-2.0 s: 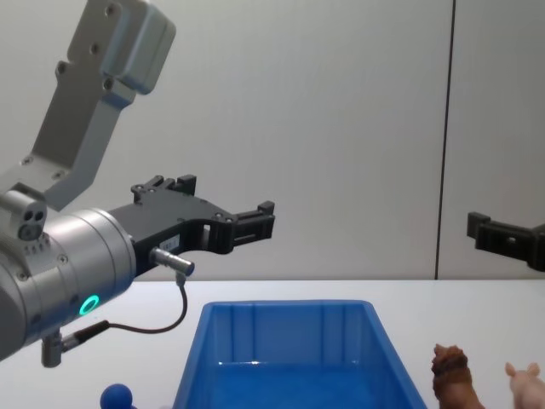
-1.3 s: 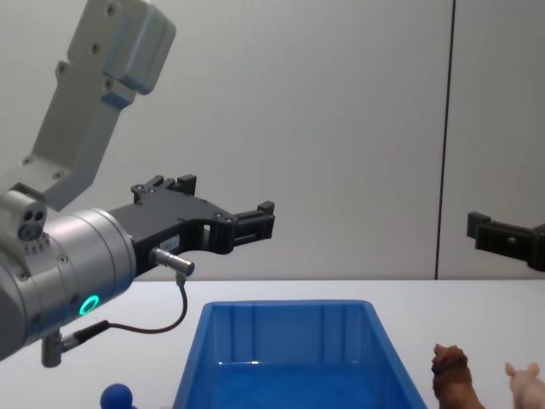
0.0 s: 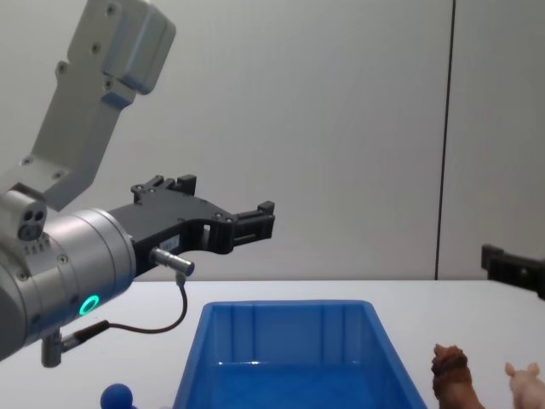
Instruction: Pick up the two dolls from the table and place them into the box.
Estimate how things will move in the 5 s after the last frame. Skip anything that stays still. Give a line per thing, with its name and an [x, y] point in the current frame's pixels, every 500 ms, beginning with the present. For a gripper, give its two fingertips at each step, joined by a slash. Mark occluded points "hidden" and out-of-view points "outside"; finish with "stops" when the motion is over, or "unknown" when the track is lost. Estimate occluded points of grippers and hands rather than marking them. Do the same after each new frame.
pink toy pig: [531, 395] [531, 395] [531, 395] [531, 393] [528, 372] [503, 304] [421, 287] [318, 375] [250, 386] [248, 391] [246, 397]
right gripper: [488, 256]/[543, 245] [496, 312]/[543, 298] [500, 369]/[543, 354] [512, 407]/[543, 393] [518, 391]/[543, 380] [485, 317]/[518, 307] [406, 276]/[441, 269] [324, 271]/[374, 267] [314, 279]/[386, 275] [361, 309]/[436, 304] [407, 339]/[486, 332]

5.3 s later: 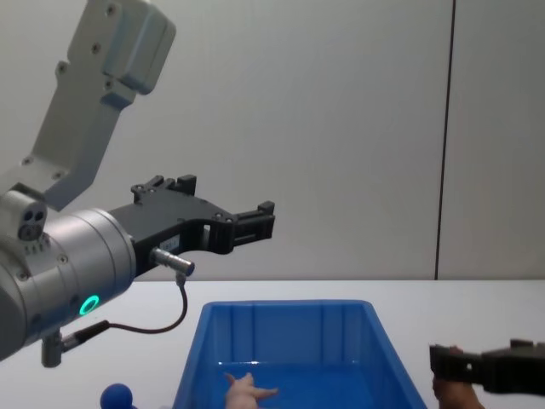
brown toy lion: [457, 391] [456, 391] [455, 391] [454, 364] [453, 318] [395, 298] [336, 335] [278, 372] stops
left gripper: [189, 183]/[267, 210] [189, 183]/[267, 210] [189, 183]/[267, 210] [189, 183]/[267, 210] [189, 183]/[267, 210] [189, 183]/[267, 210] [189, 183]/[267, 210] [189, 183]/[267, 210] [189, 184]/[267, 211] [169, 192]/[248, 218] [130, 223]/[208, 249]
right gripper: [435, 357]/[516, 349] [438, 378]/[500, 370] [441, 398]/[484, 390] [442, 375]/[476, 367] [442, 324]/[474, 315] [400, 279]/[440, 272] [369, 266]/[426, 260] [338, 253]/[411, 248] [402, 254]/[480, 248] [435, 253]/[517, 247] [445, 253]/[527, 247]

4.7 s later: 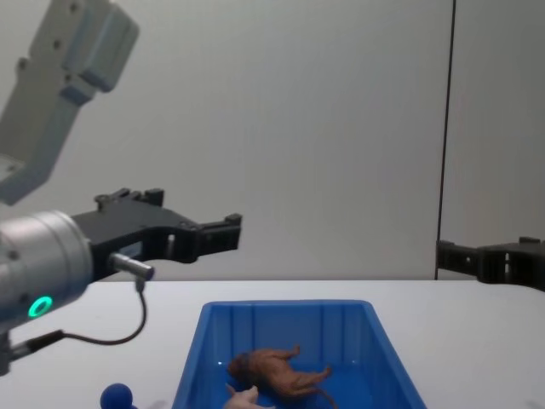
blue rounded toy: [118, 407] [118, 407] [118, 407] [119, 407] [121, 407] [123, 407] [127, 364] [158, 294] [202, 300] [244, 358] [277, 404]
left gripper: [157, 197]/[235, 223] [112, 241]/[190, 266] [88, 290]/[164, 317] [91, 337]/[156, 361] [101, 379]/[151, 397] [107, 391]/[143, 405] [113, 345]/[140, 356] [143, 274]/[169, 283] [193, 230]/[229, 242] [244, 203]/[298, 221] [285, 181]/[353, 204]

